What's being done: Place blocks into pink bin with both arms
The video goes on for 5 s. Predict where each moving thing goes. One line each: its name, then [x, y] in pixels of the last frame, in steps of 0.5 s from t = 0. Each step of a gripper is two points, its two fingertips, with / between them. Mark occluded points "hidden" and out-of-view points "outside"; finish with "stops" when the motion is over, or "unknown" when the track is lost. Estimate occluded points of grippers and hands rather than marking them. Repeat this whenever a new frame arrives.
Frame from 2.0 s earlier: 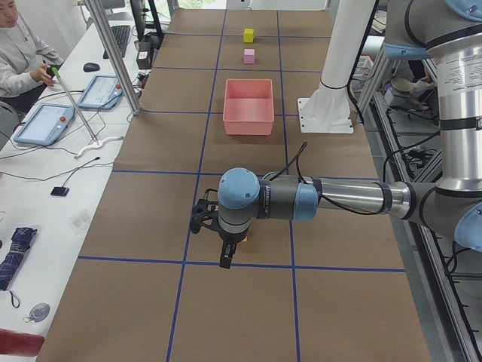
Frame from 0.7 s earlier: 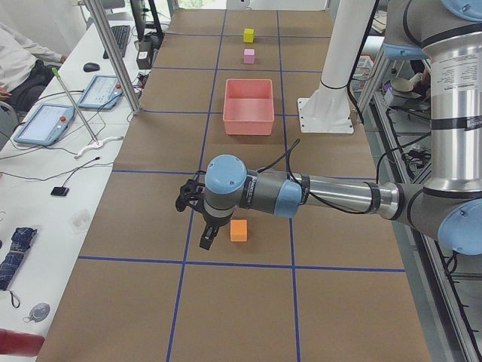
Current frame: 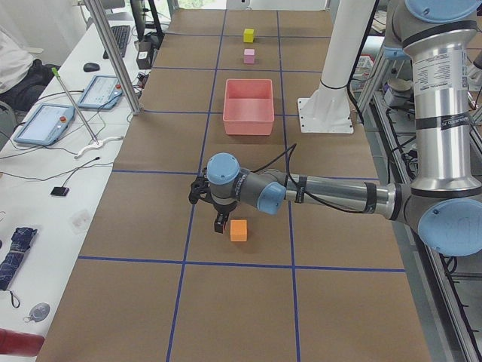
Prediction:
orange block: [238, 230] [238, 230] [238, 230] [238, 230] [239, 229] [242, 190] [245, 151] [248, 111] [253, 110] [257, 109] [261, 109]
robot's left gripper: [223, 229]/[230, 206] [231, 236]/[235, 215] [236, 237]/[239, 217] [237, 238]/[240, 221] [238, 226]/[240, 213] [231, 192]/[233, 179] [227, 150]/[229, 138] [246, 113]/[246, 103] [263, 100]/[262, 90] stops
robot's right gripper: [244, 2]/outside [245, 2]/outside [245, 2]/outside [246, 3]/outside [245, 2]/outside [245, 2]/outside [243, 4]/outside [241, 9]/[243, 4] [240, 17]/[242, 12] [242, 33]/[245, 28] [246, 46]/[247, 40]

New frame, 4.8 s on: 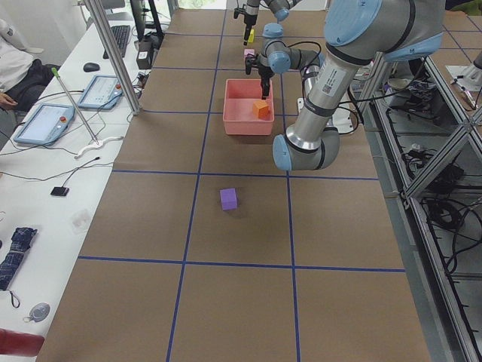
pink block: [249, 56] [249, 56] [249, 56] [249, 56] [245, 52] [242, 51] [245, 70] [248, 89] [249, 100] stops
robot's left gripper: [264, 100]/[263, 87] [264, 100]/[263, 87] [264, 101]/[263, 88] [264, 101]/[263, 88] [257, 105]/[259, 91] [242, 129]/[247, 115] [230, 157]/[238, 143] [214, 194]/[223, 178] [216, 214]/[219, 194] [225, 204]/[224, 184] [233, 206]/[231, 188]
robot's right gripper: [245, 43]/[247, 37] [248, 51]/[249, 45] [250, 57]/[250, 50] [249, 60]/[249, 54] [247, 56]/[247, 52] [239, 52]/[241, 48] [241, 59]/[244, 54] [246, 74]/[250, 69] [245, 79]/[251, 71] [239, 69]/[244, 61] [238, 63]/[242, 55]

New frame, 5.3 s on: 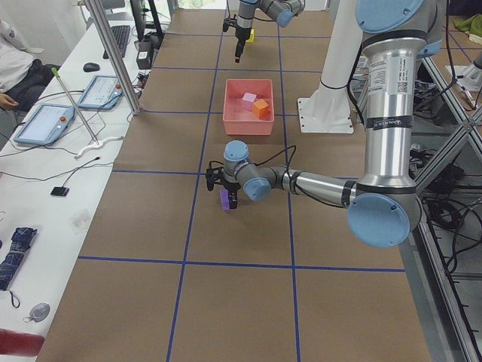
purple block: [228, 198] [230, 167] [232, 136] [237, 111] [248, 100] [250, 113] stops
robot's left gripper: [232, 208]/[231, 190] [230, 196]/[229, 185] [229, 154]/[229, 143] [241, 113]/[241, 103] [251, 104]/[251, 92] stops
robot's right gripper: [236, 61]/[240, 53] [232, 49]/[234, 40] [232, 31]/[232, 23] [237, 23]/[235, 16] [244, 21]/[242, 14] [244, 25]/[245, 18] [245, 30]/[246, 24] [248, 33]/[249, 26] stops

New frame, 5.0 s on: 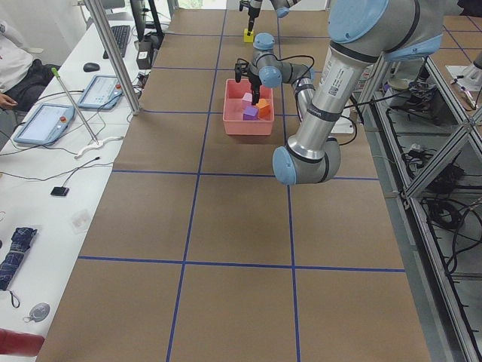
yellow block: [249, 35] [249, 35] [248, 35] [247, 35] [243, 33] [241, 36] [242, 44] [245, 60] [244, 72] [242, 84] [240, 95]
robot's left gripper: [254, 105]/[253, 91] [254, 106]/[253, 91] [250, 111]/[250, 96] [234, 135]/[239, 121] [209, 178]/[222, 163] [196, 238]/[207, 216] [207, 258]/[218, 232] [213, 263]/[224, 237] [213, 263]/[224, 237] [214, 265]/[225, 239] [215, 269]/[226, 243]
robot's right gripper: [249, 35]/[250, 28] [250, 37]/[251, 30] [250, 38]/[250, 32] [249, 38]/[249, 33] [244, 34]/[245, 30] [240, 37]/[243, 33] [240, 45]/[244, 41] [244, 62]/[248, 58] [242, 65]/[248, 58] [233, 57]/[240, 49] [227, 44]/[231, 36]

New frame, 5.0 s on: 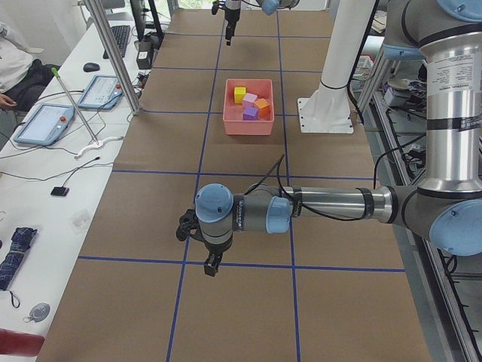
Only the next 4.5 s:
robot's right gripper: [228, 45]/[231, 36] [225, 23]/[226, 15] [231, 2]/outside outside stops

